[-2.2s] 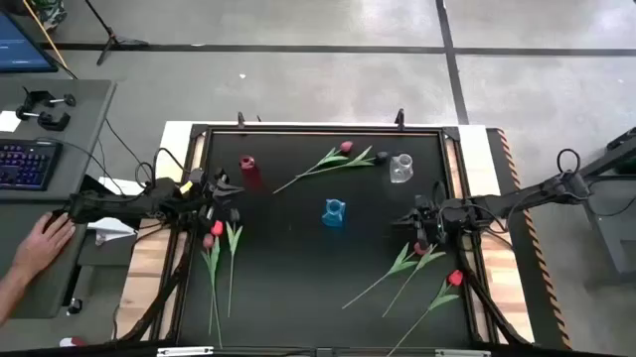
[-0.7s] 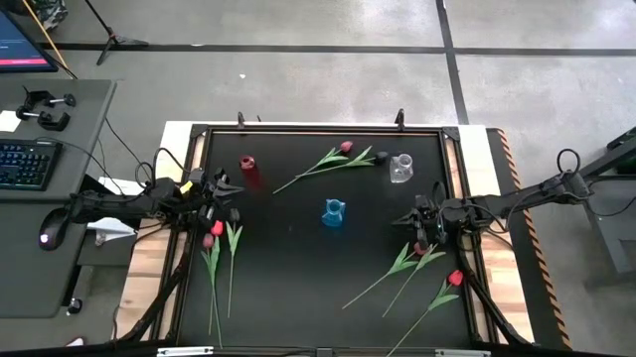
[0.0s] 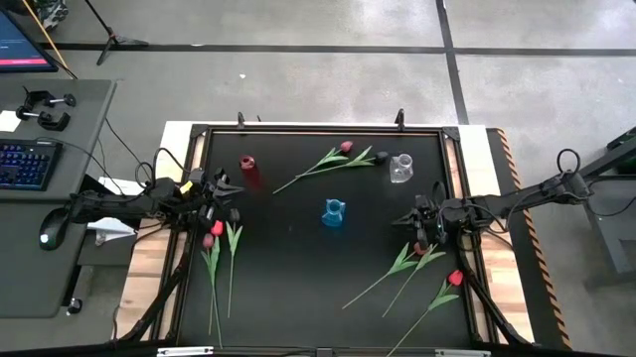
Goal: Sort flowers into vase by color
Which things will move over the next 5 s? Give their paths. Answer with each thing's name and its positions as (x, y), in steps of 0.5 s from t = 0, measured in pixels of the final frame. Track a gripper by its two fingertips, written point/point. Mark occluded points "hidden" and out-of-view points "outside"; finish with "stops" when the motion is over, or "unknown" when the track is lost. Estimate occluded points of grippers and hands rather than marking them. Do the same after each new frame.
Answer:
black tulip: (420, 265) (420, 265) (420, 265) (420, 265) (420, 265) (420, 265) (421, 262) (422, 258) (396, 221) (353, 163) (338, 156)
right gripper: (392, 222)/(393, 224) (392, 222)/(393, 224) (404, 209)/(406, 214) (411, 226)/(416, 236) (405, 263)/(416, 277) (399, 273)/(414, 283) (406, 275)/(416, 282) (417, 277)/(420, 279) (395, 234)/(398, 236) (348, 182)/(348, 185) (334, 174)/(334, 177)

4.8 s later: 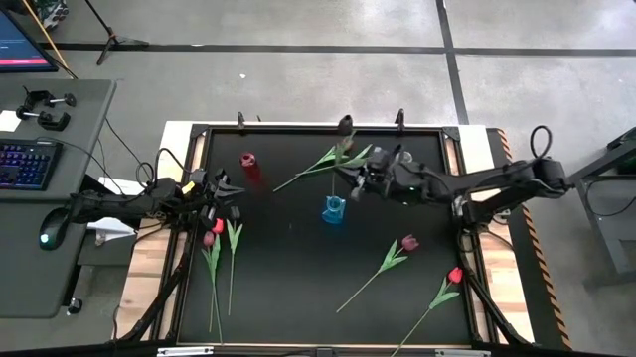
black tulip: (341, 149) (334, 167) (352, 189) (356, 193) (357, 182) (357, 182) (357, 182) (348, 171) (323, 181) (328, 167) (326, 169)
right gripper: (335, 168)/(335, 171) (333, 182)/(333, 185) (349, 186)/(353, 204) (374, 215)/(379, 236) (387, 254)/(396, 270) (387, 264)/(397, 276) (371, 250)/(382, 262) (363, 188)/(371, 203) (353, 156)/(362, 172) (355, 155)/(363, 169) (358, 156)/(364, 167)

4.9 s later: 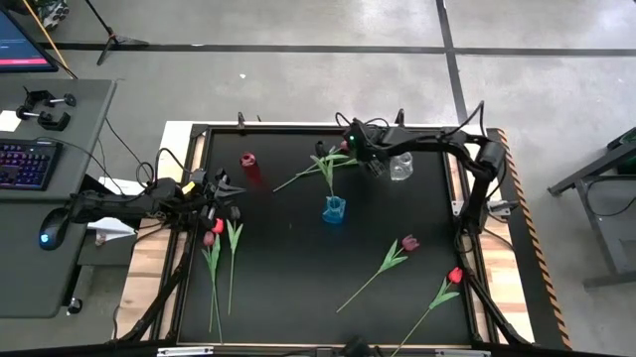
black tulip: (351, 164) (352, 163) (353, 163) (354, 163) (384, 119) (402, 90) (376, 117) (351, 144) (330, 167) (333, 173) (332, 174)
right gripper: (358, 156)/(364, 168) (359, 156)/(364, 165) (361, 156)/(364, 162) (363, 157)/(365, 159) (384, 124)/(385, 126) (396, 102)/(397, 105) (373, 126)/(374, 130) (350, 150)/(351, 154) (333, 171)/(334, 176) (339, 176)/(337, 188) (355, 189)/(350, 205)

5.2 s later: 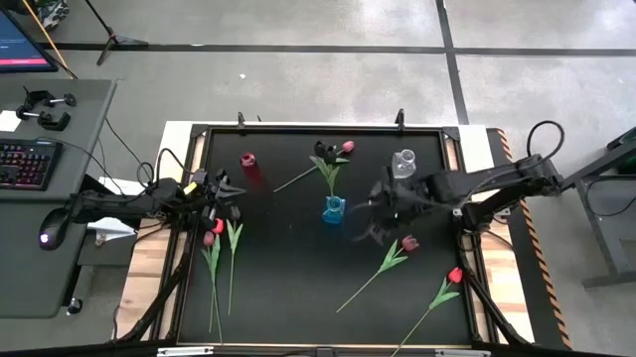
black tulip: (233, 250) (233, 250) (233, 250) (233, 250) (233, 250) (233, 250) (233, 250) (238, 247) (286, 176) (316, 173) (340, 179)
left gripper: (246, 190)/(245, 192) (245, 189)/(244, 191) (239, 197)/(236, 200) (240, 231)/(228, 240) (242, 248)/(226, 254) (240, 251)/(226, 256) (234, 253)/(232, 254) (238, 250)/(237, 251) (288, 185)/(289, 188) (316, 180)/(317, 183) (336, 184)/(338, 188)
right gripper: (364, 197)/(358, 213) (355, 239)/(358, 255) (344, 238)/(349, 250) (354, 226)/(359, 238) (358, 226)/(363, 238) (358, 226)/(363, 238) (358, 226)/(363, 238) (359, 221)/(364, 233) (378, 176)/(376, 188) (389, 159)/(383, 171) (395, 151)/(385, 162)

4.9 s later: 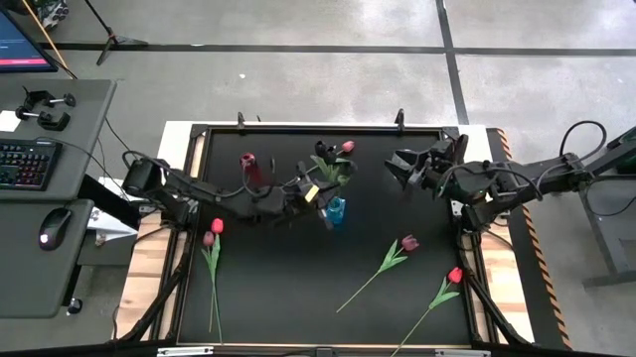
black tulip: (340, 178) (338, 184) (327, 200) stops
mauve tulip: (386, 266) (386, 266) (386, 266) (386, 266) (386, 266) (386, 266) (385, 267) (385, 271) (390, 267) (402, 209) (431, 132)
left gripper: (337, 183)/(338, 186) (333, 186)/(338, 196) (325, 190)/(330, 208) (300, 199)/(302, 214) (283, 191)/(277, 205) (281, 186)/(277, 200) (281, 185)/(281, 196) (282, 182)/(282, 191) (286, 167)/(288, 176) (289, 168)/(289, 176) (294, 197)/(295, 203)
right gripper: (394, 152)/(385, 163) (398, 148)/(387, 159) (399, 147)/(388, 158) (393, 159)/(384, 169) (383, 235)/(387, 247) (377, 262)/(388, 272) (379, 268)/(386, 274) (384, 270)/(386, 273) (389, 268)/(391, 270) (398, 220)/(400, 223) (420, 153)/(421, 156)

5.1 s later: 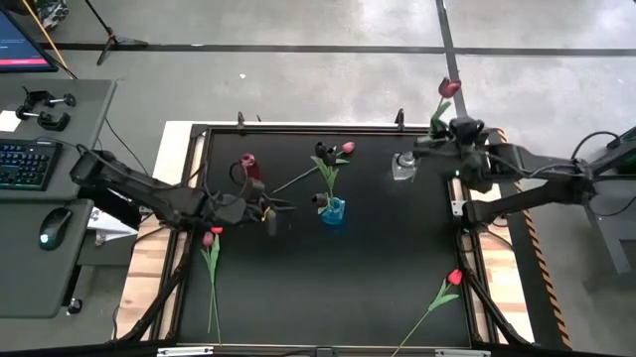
mauve tulip: (437, 117) (428, 112) (420, 106) (415, 108) (417, 120) (419, 129) (422, 129) stops
left gripper: (295, 203)/(296, 209) (275, 178)/(276, 187) (255, 152)/(256, 164) (245, 137)/(245, 149) (250, 137)/(249, 146) (253, 137)/(252, 142) (252, 130)/(251, 135) (250, 123)/(249, 127) stops
right gripper: (424, 139)/(425, 142) (419, 133)/(420, 136) (413, 127)/(415, 130) (408, 127)/(412, 131) (406, 135)/(413, 141) (399, 142)/(409, 150) (379, 145)/(390, 154) (359, 148)/(370, 158) (342, 150)/(353, 162) stops

